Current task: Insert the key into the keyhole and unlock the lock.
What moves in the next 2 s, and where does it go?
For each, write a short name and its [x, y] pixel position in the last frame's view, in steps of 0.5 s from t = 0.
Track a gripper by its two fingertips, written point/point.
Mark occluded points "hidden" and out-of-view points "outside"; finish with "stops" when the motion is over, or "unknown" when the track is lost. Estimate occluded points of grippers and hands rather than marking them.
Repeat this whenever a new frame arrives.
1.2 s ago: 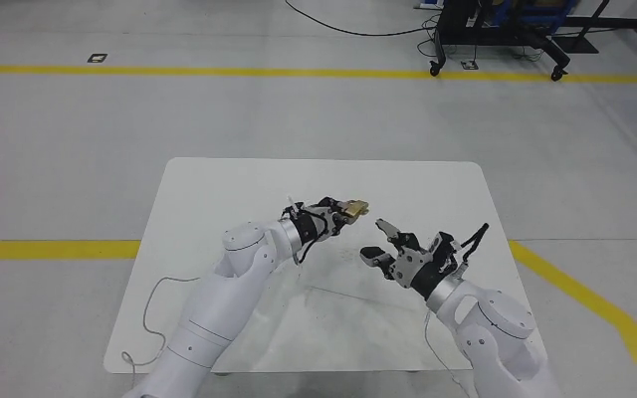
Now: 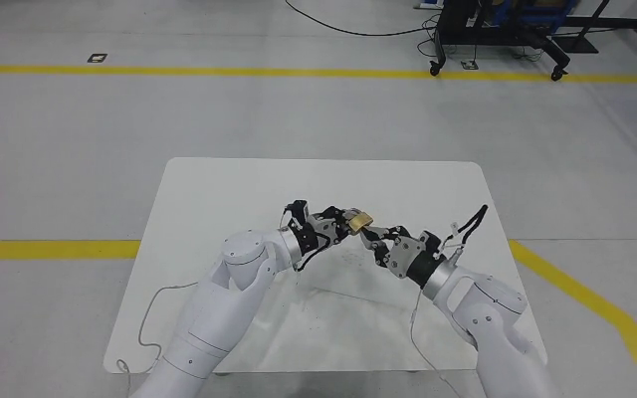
brass padlock: [358, 222] [358, 222] [358, 225] [362, 238] [365, 248]
small metal key: [367, 227] [368, 226] [370, 229] [373, 243] [376, 255]
robot's left gripper: [361, 213]/[361, 212] [358, 211]/[358, 210] [350, 207]/[350, 207] [352, 215]/[352, 214] [361, 238]/[362, 237]
robot's right gripper: [362, 227]/[362, 228] [367, 226]/[367, 226] [374, 217]/[365, 230] [487, 202]/[424, 256] [486, 202]/[424, 256]

